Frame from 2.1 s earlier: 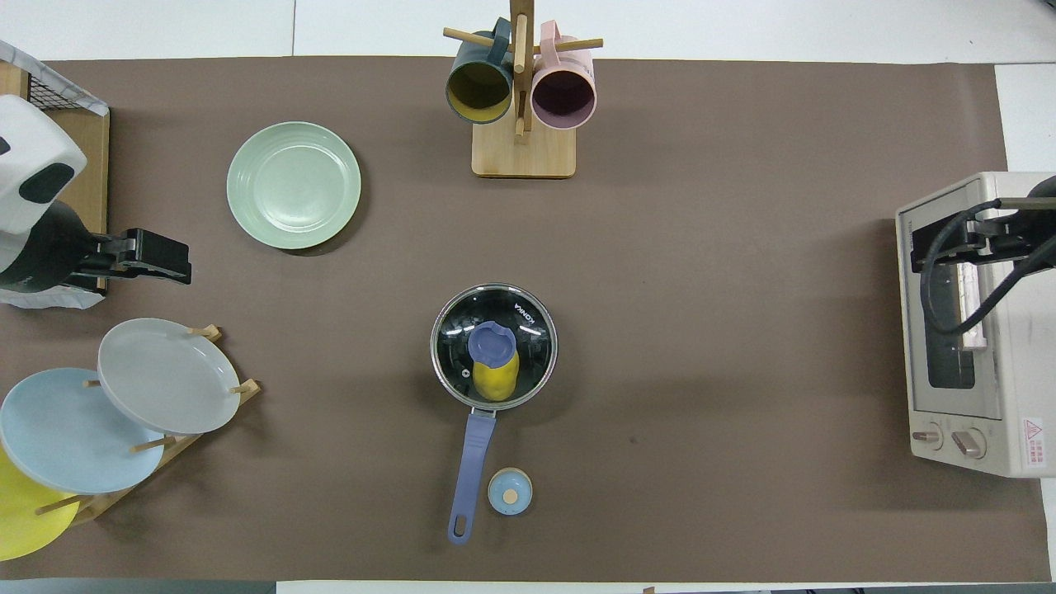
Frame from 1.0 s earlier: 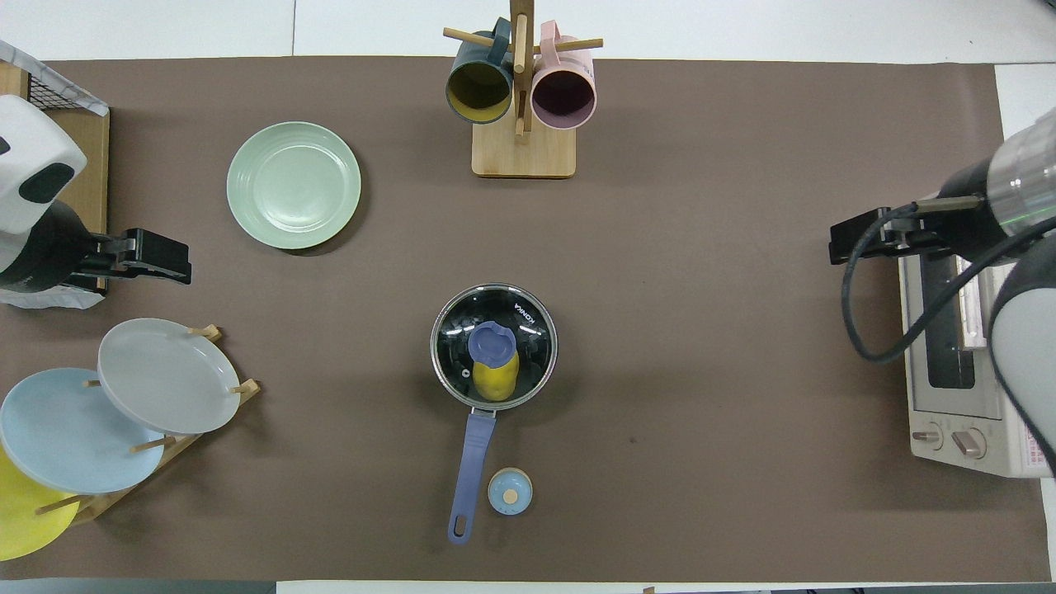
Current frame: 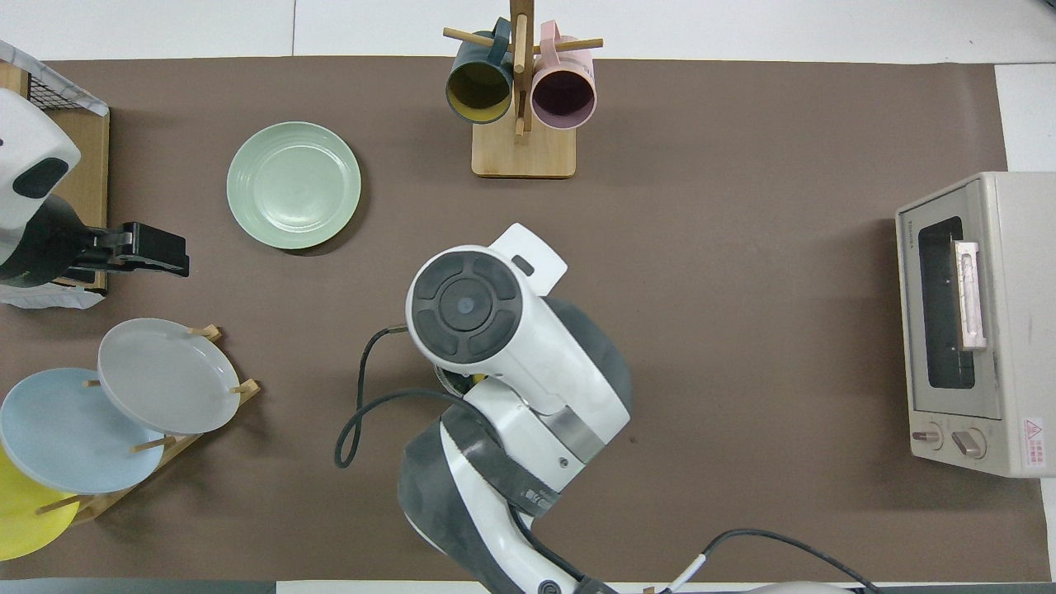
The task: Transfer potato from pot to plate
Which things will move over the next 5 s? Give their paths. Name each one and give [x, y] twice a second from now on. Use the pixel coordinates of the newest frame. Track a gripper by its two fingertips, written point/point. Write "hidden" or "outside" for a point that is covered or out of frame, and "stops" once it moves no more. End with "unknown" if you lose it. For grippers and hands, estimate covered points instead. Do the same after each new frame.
glass lid with blue knob: [493, 345] [493, 345] [493, 345] [503, 337] [600, 275] [740, 254] [765, 287] [764, 299] stops
robot's left gripper: [178, 264]/[89, 270] [177, 247]/[87, 254] [168, 228]/[78, 236] [158, 225]/[69, 234] [196, 240]/[109, 245] [412, 308]/[334, 309] [522, 345]/[456, 344] [517, 352]/[455, 352] [526, 355]/[465, 358] [531, 360]/[472, 362] [521, 360]/[483, 361]
robot's right gripper: [521, 321]/[450, 326] [515, 333]/[448, 342] [516, 339]/[462, 347] [514, 337]/[469, 344] [634, 257]/[585, 268] [779, 233]/[735, 246] [793, 275]/[753, 285] [798, 284]/[749, 296] [877, 254]/[804, 268] [982, 282]/[890, 293] [1002, 277]/[909, 280]

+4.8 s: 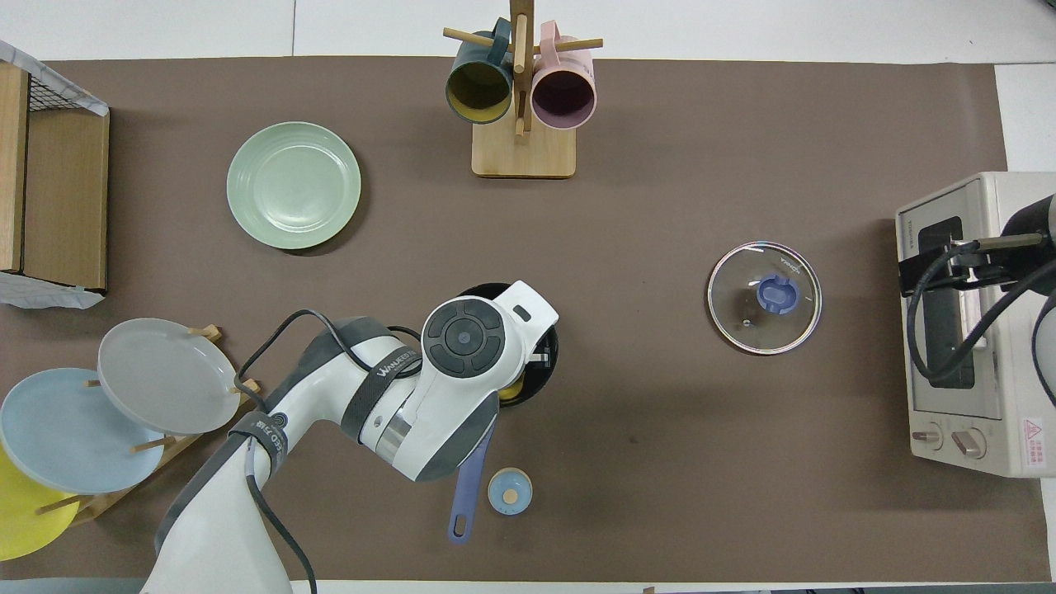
yellow potato: [500, 368] [497, 362] [398, 281] [306, 219] [296, 196] [305, 196] stops
robot's left gripper: [521, 360]/[483, 361] [517, 352]/[477, 354] [424, 263]/[377, 273] [307, 198]/[264, 206] [315, 182]/[277, 187] [320, 188]/[283, 192] [320, 181]/[262, 186] [220, 172]/[141, 182] [165, 236]/[70, 247] [184, 257]/[94, 264] [175, 264]/[80, 270]
robot's right gripper: [1000, 280]/[908, 285] [1002, 274]/[909, 277] [1015, 267]/[920, 269] stops

